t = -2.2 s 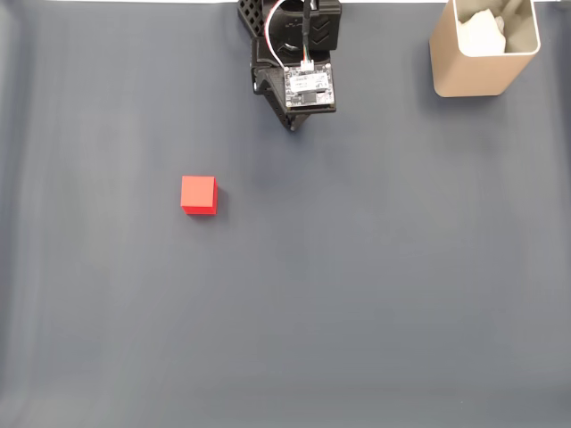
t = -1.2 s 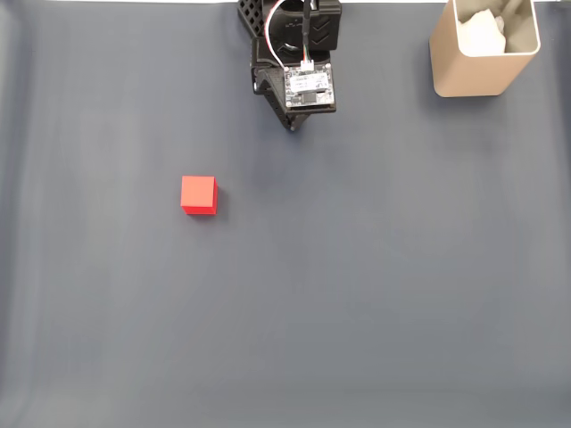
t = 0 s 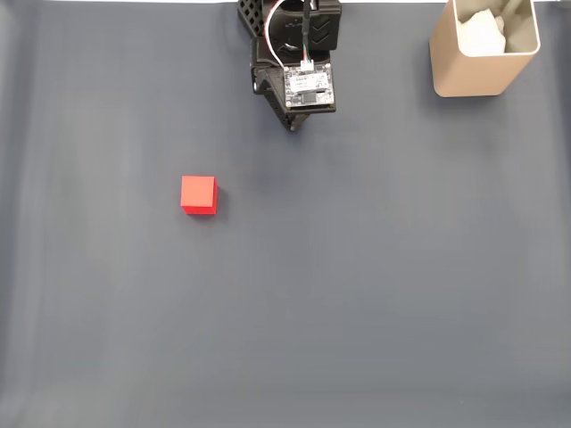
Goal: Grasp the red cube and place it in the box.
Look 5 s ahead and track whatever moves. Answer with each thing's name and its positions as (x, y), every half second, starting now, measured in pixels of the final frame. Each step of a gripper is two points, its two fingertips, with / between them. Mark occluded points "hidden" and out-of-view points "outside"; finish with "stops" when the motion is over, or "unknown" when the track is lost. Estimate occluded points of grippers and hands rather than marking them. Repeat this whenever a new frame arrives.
black robot gripper: (291, 130)/(294, 130) (291, 130)/(294, 130) (291, 130)/(294, 130) (290, 136)/(293, 136) (288, 145)/(292, 146) (283, 154)/(288, 156) (255, 153)/(261, 156) (227, 152)/(234, 156) (192, 158)/(212, 168) (174, 167)/(214, 178) (169, 177)/(231, 186)

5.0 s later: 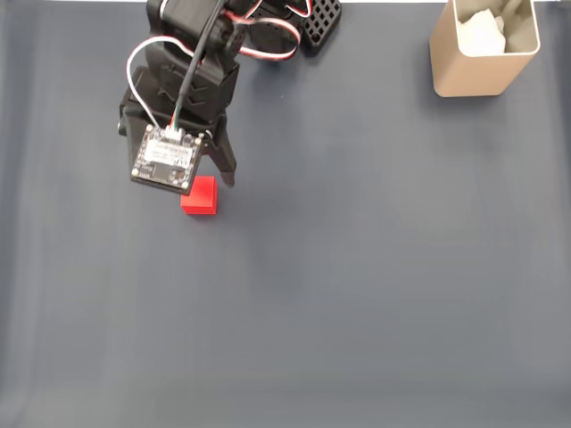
red cube: (199, 194) (199, 194) (199, 194) (199, 194) (199, 194) (199, 195) (201, 196) (202, 197) (208, 183) (232, 154) (280, 130)
black robot gripper: (169, 177)/(231, 186) (165, 190)/(238, 200) (170, 198)/(245, 205) (178, 200)/(253, 205) (183, 201)/(258, 205) (185, 203)/(254, 207) (185, 204)/(228, 210) (186, 205)/(221, 212) (190, 192)/(228, 198) (211, 164)/(254, 167) (257, 142)/(304, 139)

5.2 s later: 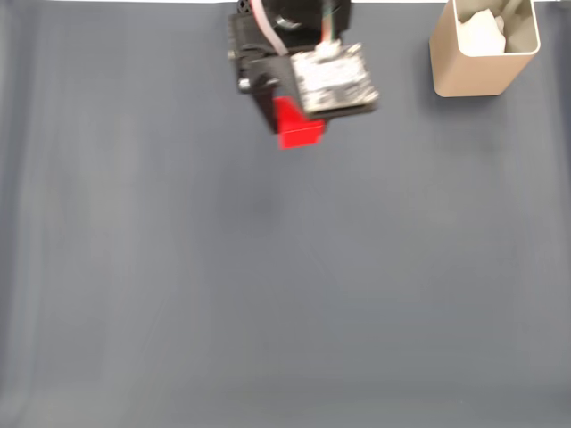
red cube: (299, 120) (361, 90) (401, 66) (443, 29) (460, 19) (484, 12) (507, 7) (521, 3) stops
black robot gripper: (276, 134)/(324, 128) (337, 111)/(384, 86) (383, 88)/(418, 53) (431, 53)/(453, 15) (453, 41)/(467, 1) (479, 34)/(489, 0) (504, 28)/(510, 0) (520, 22)/(523, 0) stops

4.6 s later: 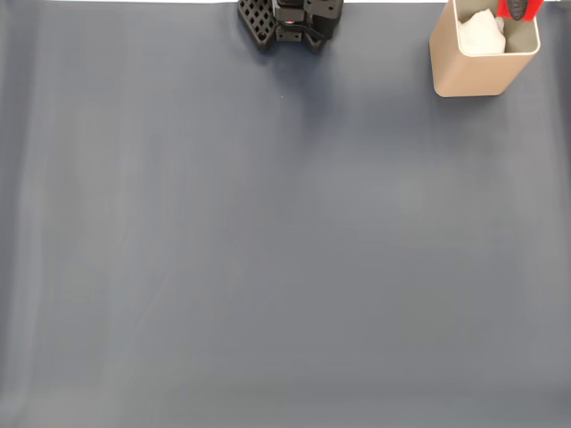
red cube: (519, 3) (524, 2) (476, 46) stops
black robot gripper: (517, 21)/(521, 0) (521, 21)/(525, 0) (522, 19)/(525, 0) (519, 14)/(523, 0) (519, 14)/(523, 0) (513, 23)/(519, 0) (464, 75)/(479, 39) (381, 134)/(400, 115) (339, 154)/(347, 155) (318, 172)/(327, 175) (301, 174)/(309, 177)

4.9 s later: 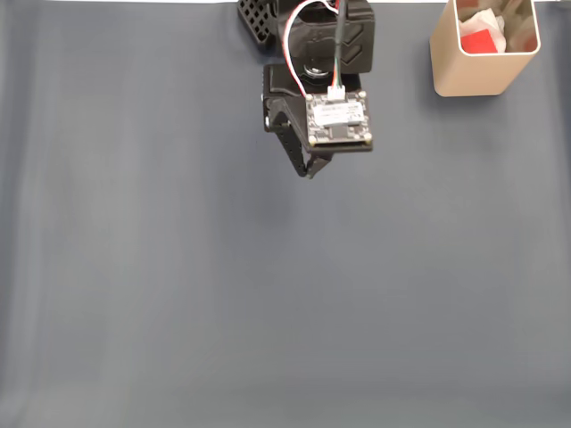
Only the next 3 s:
black robot gripper: (302, 176)/(310, 178) (295, 167)/(302, 169) (291, 160)/(297, 162) (289, 154)/(294, 156) (290, 135)/(294, 136) (295, 129)/(298, 129) (300, 130)/(303, 130)

